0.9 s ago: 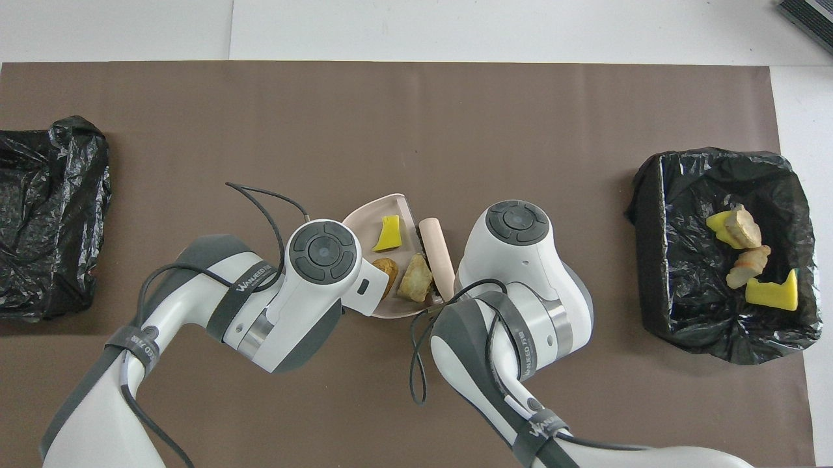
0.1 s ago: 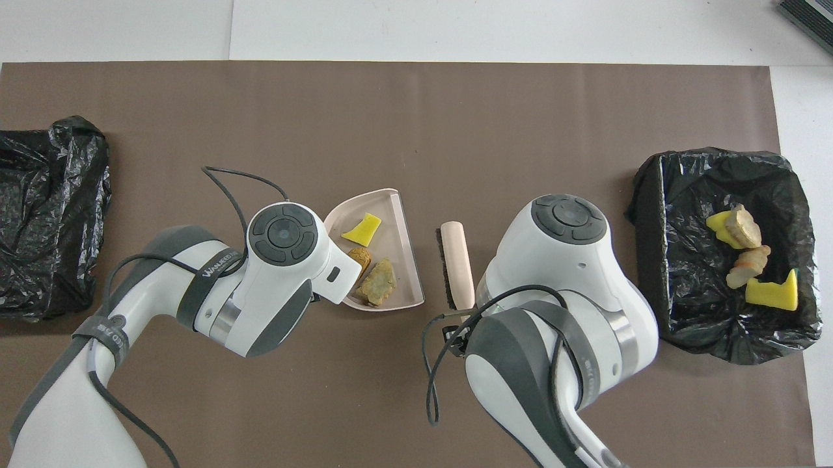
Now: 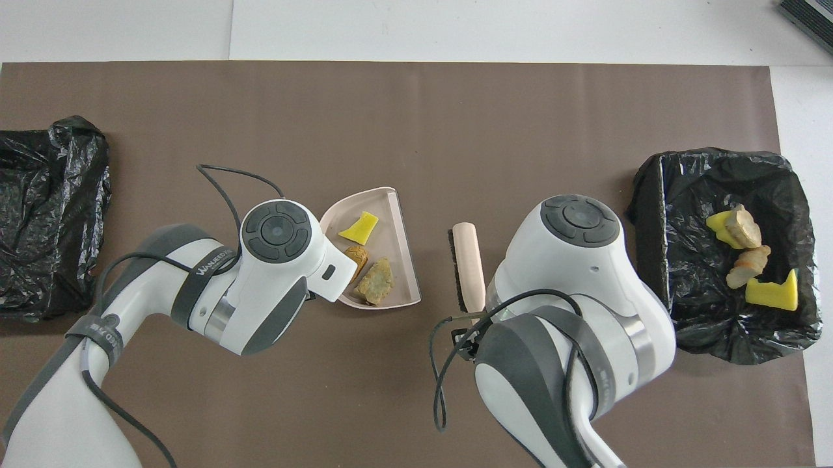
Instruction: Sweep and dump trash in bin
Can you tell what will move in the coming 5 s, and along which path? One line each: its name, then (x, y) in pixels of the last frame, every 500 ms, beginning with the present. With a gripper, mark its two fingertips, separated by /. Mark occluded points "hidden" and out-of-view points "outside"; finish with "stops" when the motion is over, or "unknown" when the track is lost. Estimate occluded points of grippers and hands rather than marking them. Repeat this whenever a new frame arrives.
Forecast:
pale pink dustpan: (358, 251) (270, 222) (97, 215) (13, 223) hidden hidden hidden (69, 191) (219, 176) (321, 178) (379, 175)
beige hand brush: (475, 311) (460, 350) (438, 385) (436, 397) (436, 380) (437, 367) stops
yellow sponge piece: (359, 227) (278, 197) (105, 189) hidden hidden hidden (1, 217) hidden hidden (1, 217) (1, 217)
orange-brown food scrap: (353, 263) (266, 238) (95, 237) hidden hidden (6, 254) (8, 259) hidden (8, 259) stops
pale tan food scrap: (374, 281) (293, 257) (127, 251) (11, 256) (9, 275) (12, 287) stops
robot's left gripper: (307, 272)/(303, 256) (213, 243)/(210, 225) (24, 247)/(19, 228) outside outside outside outside outside (154, 197)/(147, 180) (291, 227)/(277, 218) (373, 226)/(357, 222)
robot's right gripper: (489, 356)/(474, 358) (471, 399)/(455, 400) (445, 428)/(431, 427) (443, 440)/(429, 440) (439, 420)/(425, 420) (445, 405)/(431, 405) (445, 405)/(431, 405) (453, 399)/(414, 401) (485, 333)/(433, 332) (577, 264)/(524, 250) (665, 237)/(606, 227)

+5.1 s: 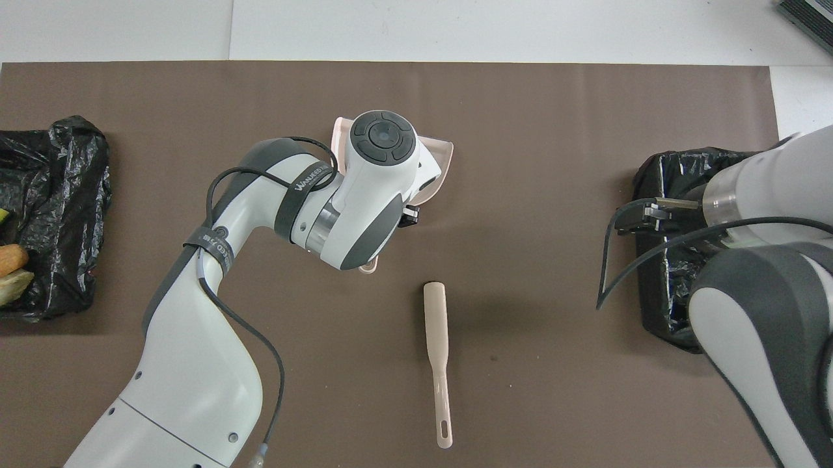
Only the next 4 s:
pale pink dustpan: (391, 174) (414, 178) (435, 182) stops
robot's left gripper: (386, 221)/(370, 218) (413, 219)/(396, 218) (439, 224)/(423, 223) (445, 224)/(427, 223) (426, 207)/(374, 207) (294, 223)/(236, 222) (184, 239)/(116, 236) (68, 251)/outside (71, 244)/outside
robot's right gripper: (687, 237)/(625, 227) (780, 238)/(706, 229) outside/(758, 232) outside/(764, 233) outside/(772, 235) outside/(769, 237) outside/(771, 247) stops

